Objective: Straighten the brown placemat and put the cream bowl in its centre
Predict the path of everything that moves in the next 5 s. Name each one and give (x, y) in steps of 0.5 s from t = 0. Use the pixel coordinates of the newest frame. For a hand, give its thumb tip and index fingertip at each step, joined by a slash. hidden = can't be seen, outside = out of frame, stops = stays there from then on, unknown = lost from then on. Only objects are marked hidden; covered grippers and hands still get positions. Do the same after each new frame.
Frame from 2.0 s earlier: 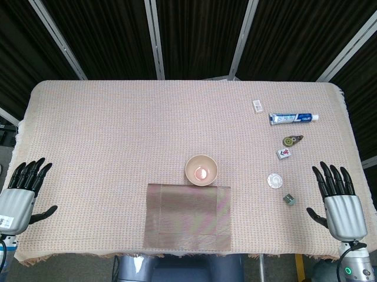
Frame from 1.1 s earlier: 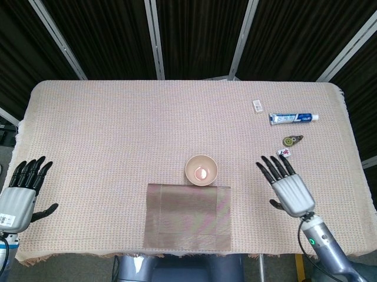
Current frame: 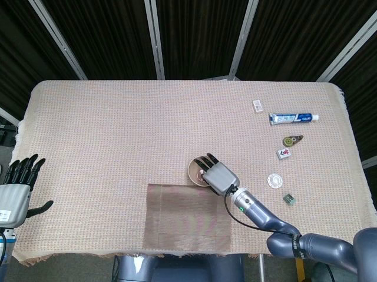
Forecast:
cream bowl: (204, 172) (202, 166) (264, 143) (289, 162) (287, 164) (289, 167) stops
left robot hand: (52, 202)/(45, 159) (53, 203)/(45, 160) (55, 203)/(48, 161) (54, 203)/(45, 160) (53, 204)/(44, 161) (55, 205)/(48, 162) (74, 217)/(77, 179) (111, 241)/(123, 220) (130, 248)/(144, 235) (140, 246)/(153, 236) (144, 247)/(156, 238)
right robot hand: (208, 184)/(201, 176) (211, 179)/(206, 170) (269, 162)/(267, 155) (292, 179)/(292, 174) (291, 180)/(291, 176) (293, 191)/(289, 157) (302, 197)/(308, 155) (305, 200)/(313, 158) (307, 201)/(314, 158) (308, 200)/(316, 157) (309, 200)/(317, 157)

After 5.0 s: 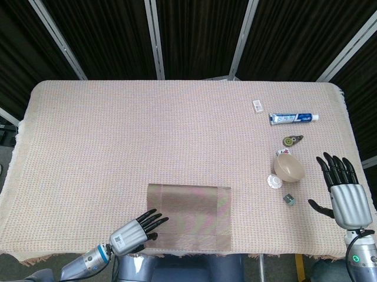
brown placemat: (188, 217) (188, 217) (190, 216) (190, 216) (190, 216) (190, 216) (190, 211) (186, 198) (173, 179) stops
left robot hand: (144, 247)/(156, 238) (147, 246)/(156, 240) (150, 246)/(157, 240) (154, 242)/(160, 237) (156, 239)/(160, 236) (157, 236)/(158, 234) (160, 207)/(163, 203) (153, 157)/(155, 153) (119, 139)/(117, 128) (97, 153)/(85, 113) (77, 175)/(65, 132)
right robot hand: (309, 200)/(317, 157) (308, 200)/(316, 157) (308, 201)/(316, 158) (308, 201)/(316, 158) (308, 201)/(316, 157) (308, 201)/(315, 157) (309, 200)/(317, 157) (312, 199)/(320, 156) (310, 200)/(316, 156) (297, 206)/(296, 166) (259, 220)/(242, 191)

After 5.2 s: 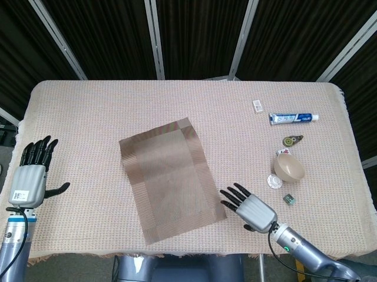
brown placemat: (172, 179) (172, 179) (172, 179) (172, 179) (172, 179) (173, 180) (180, 177) (190, 169) (194, 165) (198, 166) (198, 166)
left robot hand: (69, 184)/(57, 140) (66, 185)/(55, 141) (68, 185)/(58, 142) (69, 186)/(59, 142) (70, 187)/(60, 143) (70, 188)/(61, 144) (70, 188)/(61, 145) (70, 188)/(61, 145) (71, 189)/(62, 146) (74, 190)/(68, 147) (87, 185)/(91, 150)
right robot hand: (244, 226)/(221, 202) (230, 221)/(213, 205) (228, 222)/(210, 206) (223, 221)/(206, 205) (220, 218)/(206, 204) (221, 218)/(212, 209) (230, 202)/(223, 195) (240, 167)/(235, 161) (240, 148)/(231, 135) (256, 150)/(238, 121) (284, 170)/(274, 131)

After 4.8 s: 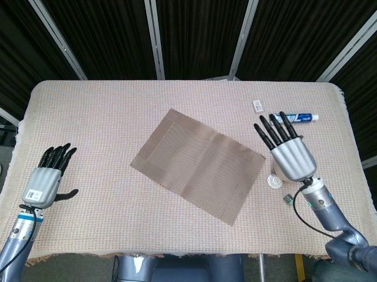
brown placemat: (198, 166) (198, 166) (198, 166) (198, 166) (200, 165) (201, 165) (201, 166) (201, 169) (196, 176) (187, 183) (182, 187)
left robot hand: (78, 190)/(76, 148) (102, 178)/(112, 154) (127, 170)/(138, 151) (132, 169)/(143, 151) (135, 167)/(144, 154) (137, 165)/(143, 156) (138, 165)/(143, 160) (138, 172)/(141, 169) (134, 191)/(137, 189) (128, 209)/(130, 207) (123, 216)/(126, 214)
right robot hand: (274, 161)/(254, 124) (297, 183)/(303, 143) (299, 193)/(306, 152) (300, 192)/(308, 152) (300, 192)/(308, 152) (299, 193)/(308, 152) (299, 193)/(308, 152) (298, 194)/(306, 153) (297, 197)/(305, 156) stops

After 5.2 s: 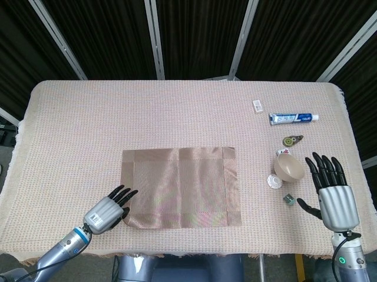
cream bowl: (289, 167) (289, 167) (289, 167) (289, 167) (286, 165) (276, 163) (233, 163) (195, 175) (190, 181) stops
left robot hand: (121, 219)/(124, 217) (109, 222)/(125, 194) (86, 196)/(90, 156) (76, 185)/(73, 143) (75, 184)/(70, 142) (74, 184)/(69, 141) (73, 183)/(66, 141) (69, 182)/(61, 139) (70, 183)/(62, 140) (64, 187)/(56, 144) (55, 192)/(43, 151)
right robot hand: (297, 199)/(306, 158) (299, 199)/(307, 157) (296, 194)/(301, 153) (292, 186)/(294, 158) (285, 182)/(288, 166) (273, 179)/(275, 173) (237, 180)/(235, 174) (202, 186)/(196, 179) (197, 192)/(190, 186) (232, 192)/(217, 165) (291, 194)/(291, 154)

